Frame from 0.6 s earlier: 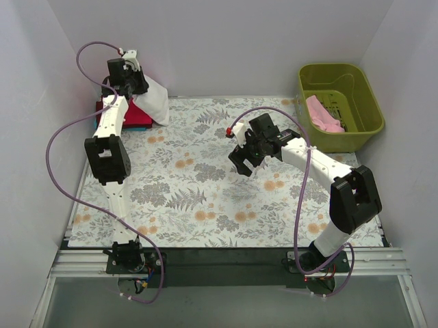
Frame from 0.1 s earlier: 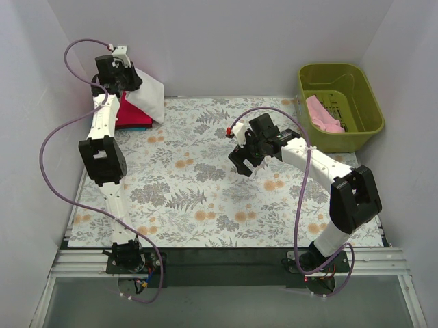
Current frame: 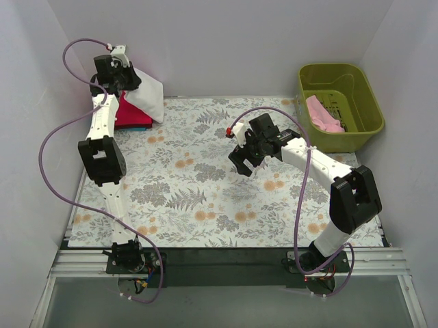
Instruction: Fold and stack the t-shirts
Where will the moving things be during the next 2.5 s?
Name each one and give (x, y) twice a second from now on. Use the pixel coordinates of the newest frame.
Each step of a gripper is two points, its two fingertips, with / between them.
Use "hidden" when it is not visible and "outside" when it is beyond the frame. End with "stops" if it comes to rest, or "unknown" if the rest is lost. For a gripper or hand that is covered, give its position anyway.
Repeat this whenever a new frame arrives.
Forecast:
folded white t-shirt: (146, 94) (140, 98) (135, 102) (131, 102) (129, 102) (126, 102)
robot's left gripper: (144, 78)/(144, 78) (136, 78)/(136, 78) (124, 89)/(124, 89) (115, 91)/(115, 91) (100, 92)/(115, 84) (116, 84)/(131, 73)
robot's right gripper: (238, 171)/(250, 154) (238, 171)/(250, 154) (239, 173)/(250, 156) (239, 174)/(250, 157) (238, 172)/(250, 155) (247, 154)/(261, 139)

